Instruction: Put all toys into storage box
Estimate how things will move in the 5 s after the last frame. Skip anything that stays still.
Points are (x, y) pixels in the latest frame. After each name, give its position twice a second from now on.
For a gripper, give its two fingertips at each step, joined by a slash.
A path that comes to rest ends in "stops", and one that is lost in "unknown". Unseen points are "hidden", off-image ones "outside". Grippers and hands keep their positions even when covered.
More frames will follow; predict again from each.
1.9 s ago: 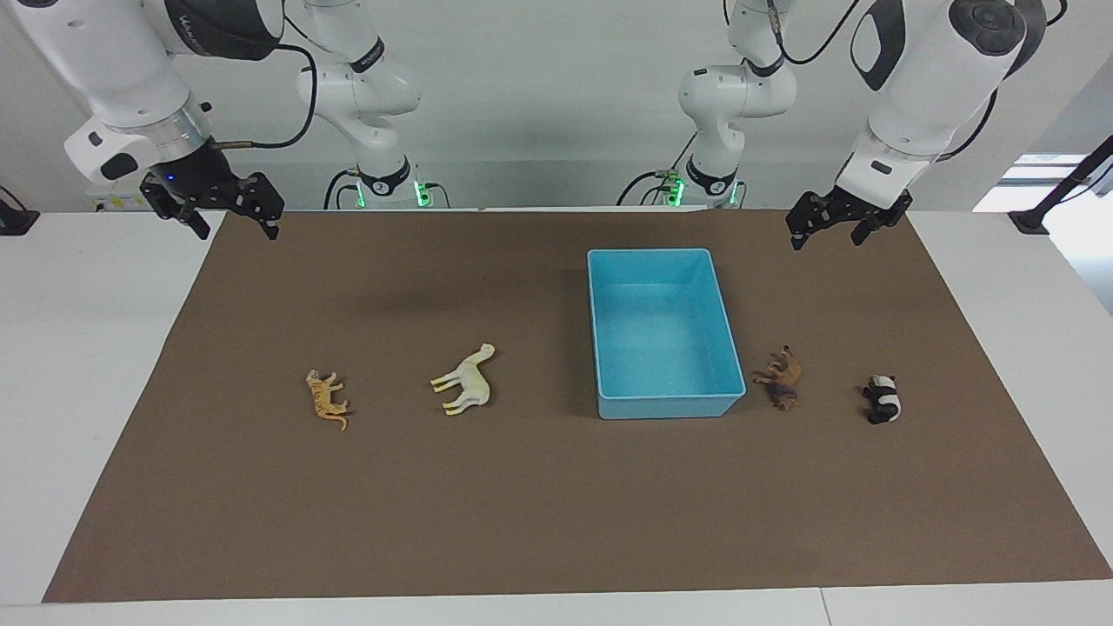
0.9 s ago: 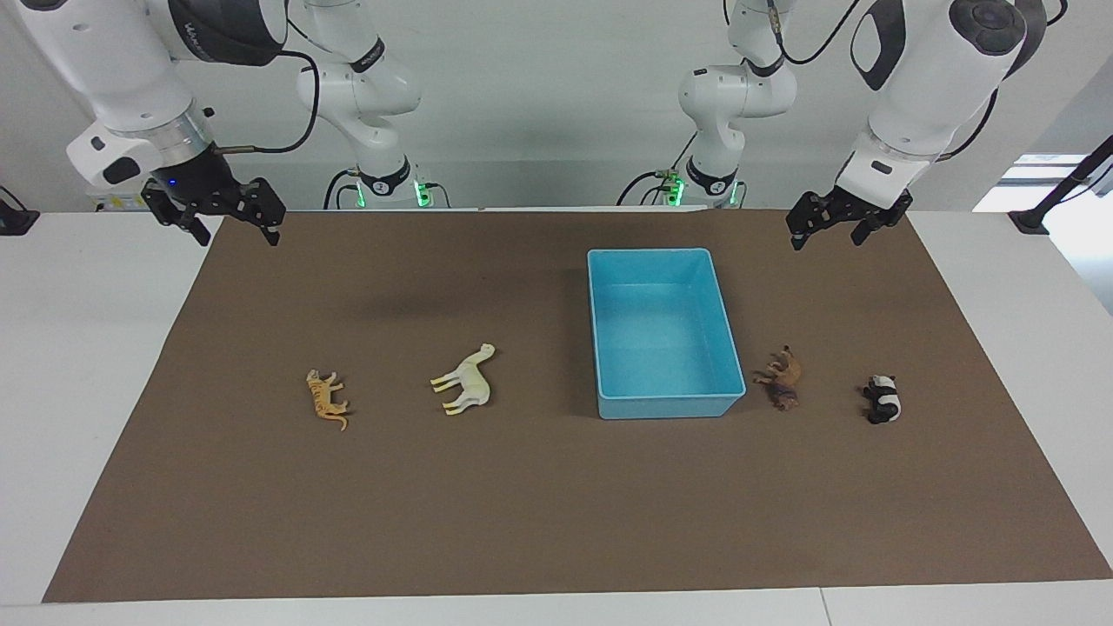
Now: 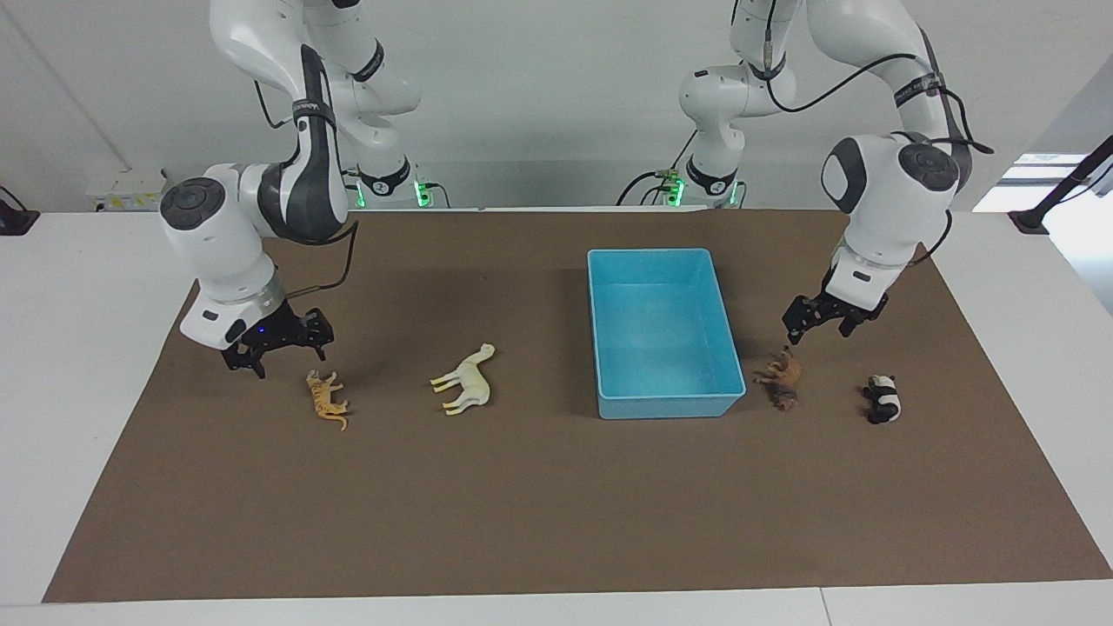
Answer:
orange toy tiger: (327, 398) (327, 398) (327, 398) (327, 398) (324, 401) (328, 402) (347, 389) (453, 338) (587, 307) (661, 331) (630, 354)
brown toy lion: (781, 377) (781, 377) (781, 377) (781, 377) (790, 379) (756, 355) (695, 329) (670, 328) (673, 334) (674, 333) (683, 329)
robot's left gripper: (797, 339)/(844, 332) (772, 364)/(817, 361) (763, 374)/(807, 372) (763, 380)/(802, 378) (770, 377)/(806, 375) (784, 351)/(819, 341) (655, 322)/(689, 309) (687, 305)/(727, 287) (811, 305)/(858, 291) (878, 367)/(926, 357) (862, 392)/(908, 385)
robot's right gripper: (263, 375)/(319, 359) (280, 405)/(332, 386) (298, 411)/(347, 388) (296, 411)/(345, 388) (303, 409)/(341, 392) (314, 406)/(332, 398) (330, 399)/(348, 392) (415, 327)/(436, 324) (589, 299)/(608, 295) (654, 328)/(671, 325) (616, 311)/(667, 313)

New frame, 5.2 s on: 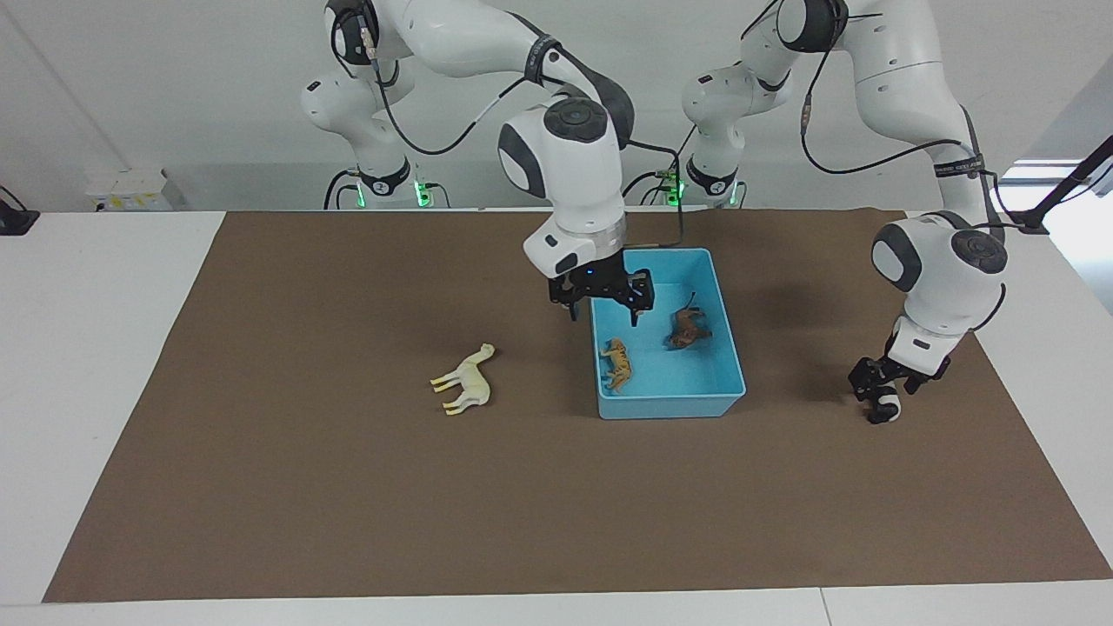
cream toy horse: (466, 379) (466, 380) (466, 382) (465, 386) (460, 390) (491, 372) (586, 357) (673, 365) stops
black and white toy panda: (882, 400) (884, 395) (888, 386) (778, 345) (670, 342) (642, 341) (640, 338) stops
robot's left gripper: (863, 397)/(909, 390) (858, 404)/(901, 398) (882, 393)/(905, 388) (773, 343)/(793, 331) (668, 334)/(692, 315) (742, 302)/(778, 275) (771, 276)/(815, 258) (790, 269)/(837, 257) (790, 268)/(840, 261) stops
robot's right gripper: (572, 320)/(628, 325) (464, 378)/(519, 375) (442, 395)/(492, 387) (439, 397)/(488, 389) (449, 401)/(483, 395) (472, 387)/(495, 385) (624, 331)/(650, 328) (641, 323)/(687, 323) (520, 335)/(578, 336) (332, 397)/(393, 390) (275, 310)/(338, 306)

